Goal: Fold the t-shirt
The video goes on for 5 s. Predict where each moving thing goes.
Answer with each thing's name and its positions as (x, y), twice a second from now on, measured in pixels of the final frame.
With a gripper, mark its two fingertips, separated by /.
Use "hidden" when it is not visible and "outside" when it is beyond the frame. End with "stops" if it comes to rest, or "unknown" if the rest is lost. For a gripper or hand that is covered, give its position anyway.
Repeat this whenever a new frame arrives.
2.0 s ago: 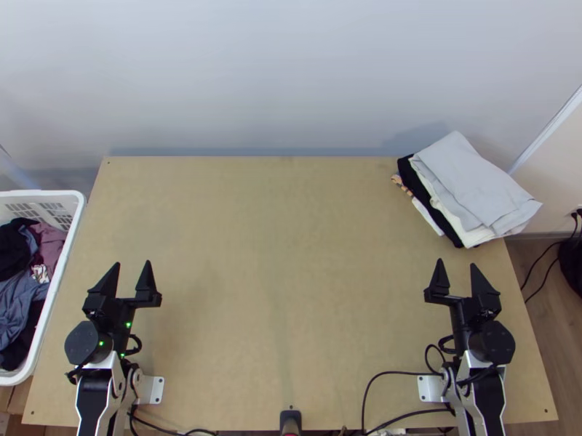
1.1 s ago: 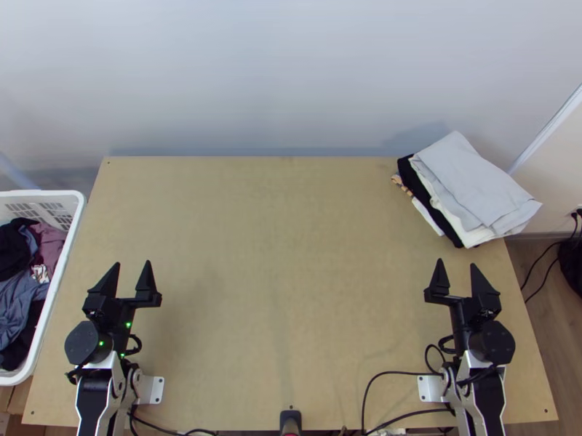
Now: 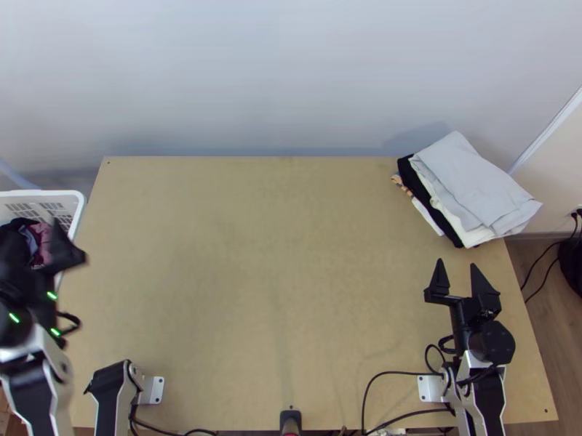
blue t-shirt: hidden hidden (15, 302) (15, 302) (15, 301) (15, 300) (15, 298) (13, 291) (10, 283) (15, 277) (32, 261)
robot's left gripper: (35, 220)/(35, 220) outside (6, 281)/(6, 281) (10, 297)/(10, 297) (20, 304)/(20, 304) (15, 304)/(15, 304) (10, 303)/(10, 303) outside outside outside outside

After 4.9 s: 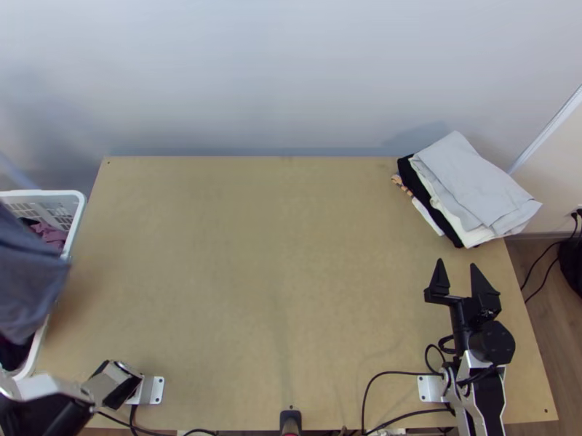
blue t-shirt: (24, 272) (65, 216) (189, 213) (205, 223) (221, 232) (236, 242) (231, 241) (226, 241) stops
robot's left gripper: outside outside (139, 68)/(208, 93) (233, 101)/(279, 120) (203, 125)/(244, 131) (162, 159)/(198, 160) (130, 178)/(165, 173) (145, 167)/(145, 167) (136, 163)/(136, 163) (117, 176)/(117, 176) (65, 207)/(65, 207)

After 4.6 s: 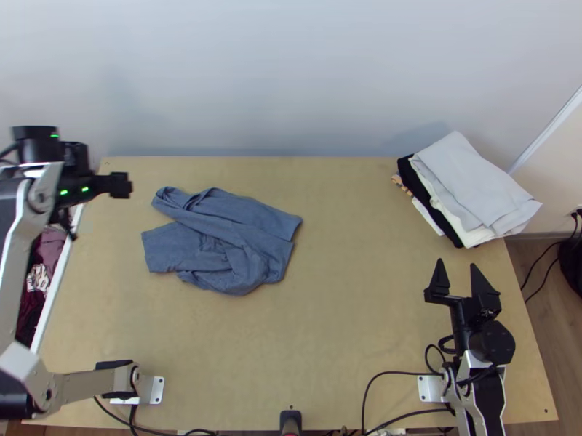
robot's left gripper: (106, 180)/(106, 180) (67, 211)/(67, 211) (81, 212)/(81, 212) (105, 218)/(105, 218) (112, 229)/(112, 229) (112, 234)/(112, 234) (112, 235)/(112, 235) (111, 233)/(111, 233) (113, 233)/(113, 233) (125, 232)/(125, 232) (174, 190)/(174, 190)
robot's right gripper: (457, 260)/(457, 260) (454, 260)/(454, 260) (411, 260)/(411, 260) (332, 260)/(332, 260) (280, 282)/(280, 282) (272, 282)/(272, 282) (276, 281)/(276, 281) (275, 279)/(275, 279) (272, 275)/(272, 275) (275, 272)/(275, 272) (294, 269)/(294, 269)

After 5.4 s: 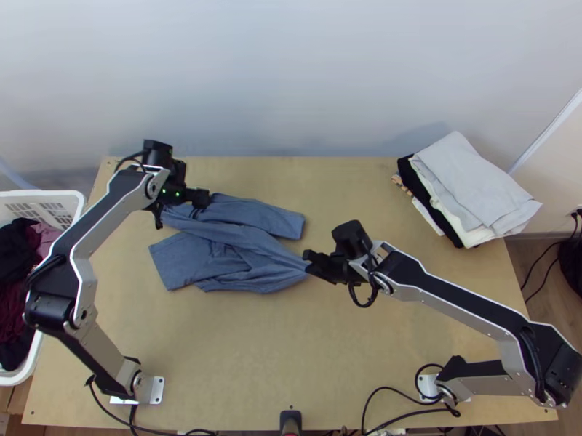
blue t-shirt: (226, 243) (227, 244) (233, 245) (247, 233) (279, 209) (273, 177) (275, 187) (270, 266) (278, 295) (276, 284) (273, 270)
robot's left gripper: (195, 197)/(195, 197) (190, 203)/(190, 203) (191, 197)/(191, 197) (156, 143)/(156, 143) (127, 107)/(127, 107) (35, 67)/(74, 46) outside/(4, 92) (15, 214)/(58, 199) (113, 231)/(148, 222) (155, 200)/(184, 191) (195, 174)/(195, 174)
robot's right gripper: (305, 266)/(305, 266) (309, 267)/(309, 267) (315, 266)/(315, 266) (347, 235)/(347, 235) (401, 162)/(401, 162) (459, 117)/(459, 117) (549, 137)/(549, 137) (520, 214)/(520, 214) (419, 233)/(419, 233) (393, 227)/(393, 227) (388, 228)/(388, 228)

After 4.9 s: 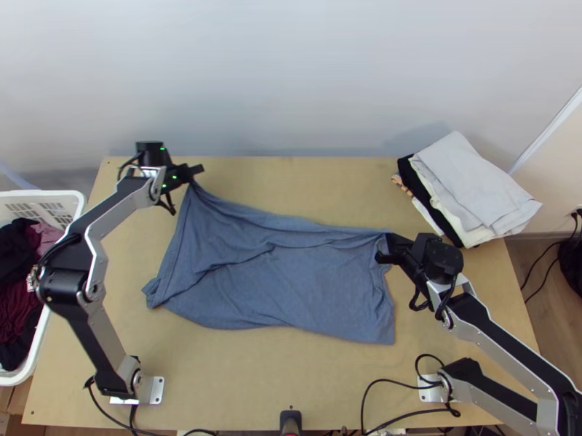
blue t-shirt: (273, 270) (273, 269) (273, 269) (273, 269) (273, 269) (273, 269) (276, 263) (277, 216) (277, 185) (277, 209) (277, 232)
robot's left gripper: (191, 170)/(191, 170) (188, 168)/(188, 168) (201, 189)/(201, 189) (184, 175)/(184, 175) (188, 180)/(188, 180) (199, 180)/(199, 180) (196, 180)/(196, 180) (148, 117)/(148, 117) (58, 59)/(100, 42) outside outside
robot's right gripper: (388, 229)/(388, 229) (385, 229)/(385, 229) (382, 231)/(382, 231) (382, 232)/(382, 232) (381, 232)/(381, 232) (381, 232)/(381, 232) (396, 219)/(396, 219) (416, 162)/(416, 162) (456, 47)/(456, 47) outside outside

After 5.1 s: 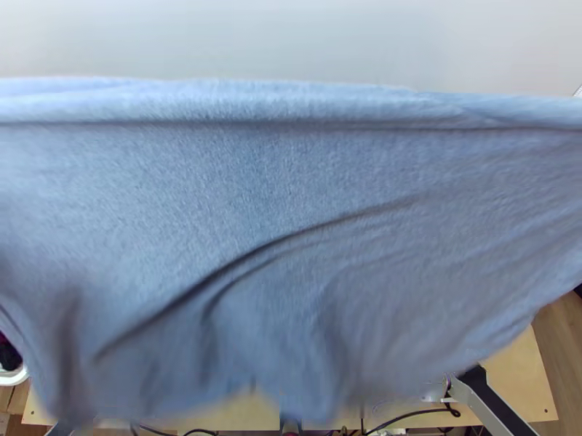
blue t-shirt: (277, 236) (281, 263) (284, 290) (284, 295) (280, 268) (277, 252) stops
robot's left gripper: outside (98, 242)/(128, 232) (152, 227)/(157, 226) (167, 200)/(167, 200) (172, 172)/(172, 172) (164, 165)/(164, 165) (140, 139)/(140, 139) (119, 176)/(119, 176) (127, 197)/(127, 197) (124, 199)/(124, 199) (134, 243)/(134, 243)
robot's right gripper: outside (434, 209)/(434, 209) (394, 203)/(394, 203) (380, 181)/(380, 181) (376, 154)/(376, 154) (381, 148)/(381, 148) (411, 148)/(411, 148) (417, 247)/(417, 247) (404, 291)/(404, 291) (392, 294)/(392, 294) (384, 291)/(384, 291)

